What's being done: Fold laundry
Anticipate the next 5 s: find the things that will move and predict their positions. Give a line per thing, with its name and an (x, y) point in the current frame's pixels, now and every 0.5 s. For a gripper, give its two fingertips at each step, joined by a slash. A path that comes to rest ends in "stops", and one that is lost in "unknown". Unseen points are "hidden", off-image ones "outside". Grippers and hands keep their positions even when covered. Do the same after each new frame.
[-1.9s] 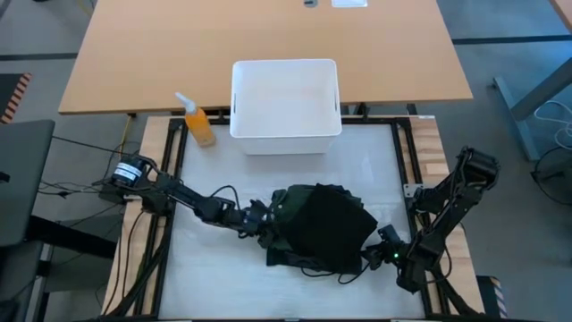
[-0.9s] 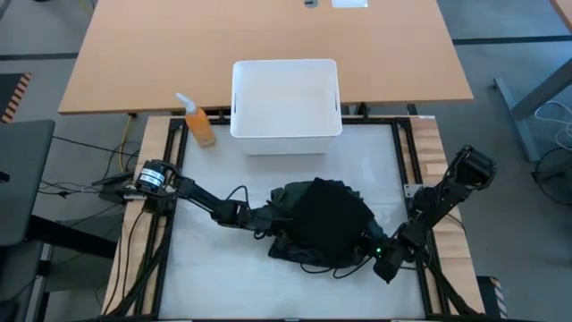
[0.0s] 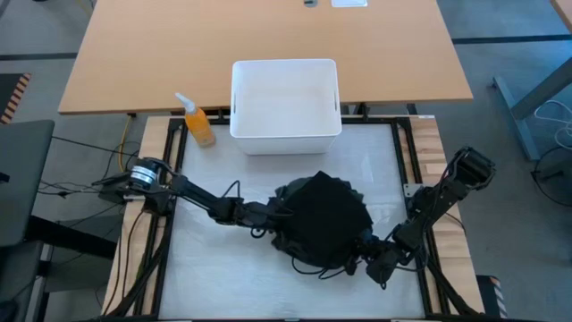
stack of dark folded clothes: (320, 221) (316, 215) (305, 169) (294, 123) (282, 78) (284, 86) (293, 98) (293, 103) (290, 104) (287, 104) (284, 104)
left gripper: (306, 214)/(303, 230) (297, 209)/(294, 225) (288, 166)/(287, 181) (279, 122)/(280, 137) (270, 79)/(273, 93) (275, 86)/(277, 100) (281, 91)/(277, 105) (278, 88)/(272, 103) (273, 84)/(266, 100) (269, 89)/(262, 104) (251, 89)/(246, 101)
right gripper: (329, 234)/(337, 222) (325, 230)/(333, 217) (315, 185)/(320, 172) (305, 140)/(307, 127) (295, 95)/(294, 81) (292, 101)/(291, 88) (310, 107)/(306, 94) (318, 109)/(313, 97) (307, 110)/(302, 99) (279, 116)/(276, 106) (278, 113)/(275, 105)

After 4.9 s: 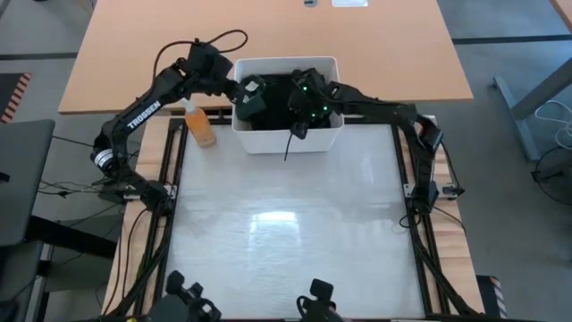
left gripper: (256, 89)/(249, 103) (227, 85)/(231, 94) (229, 113)/(228, 123) (246, 159)/(244, 172) (251, 186)/(249, 200) (251, 192)/(249, 205) (251, 194)/(248, 207) (250, 196)/(248, 208) (254, 199)/(251, 212) (258, 203)/(256, 216) (250, 193)/(250, 204)
right gripper: (279, 114)/(276, 106) (274, 111)/(271, 103) (282, 104)/(278, 96) (306, 157)/(303, 149) (302, 185)/(301, 177) (293, 171)/(293, 164) (285, 148)/(285, 143) (278, 125)/(278, 121) (290, 153)/(290, 150) (308, 193)/(308, 191) (316, 194)/(316, 192)

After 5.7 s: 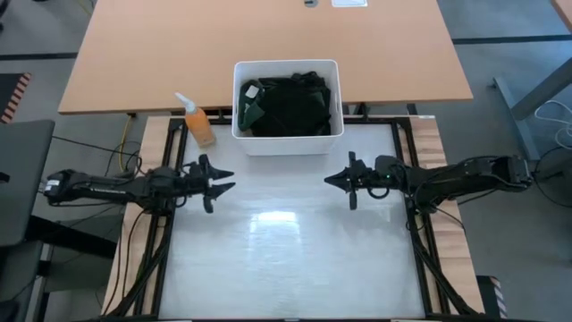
left gripper: (235, 173)/(236, 183) (229, 174)/(230, 184) (224, 175)/(225, 185) stops
right gripper: (324, 181)/(324, 179) (337, 182)/(337, 181) (350, 183)/(350, 182) (356, 184)/(356, 183) stops

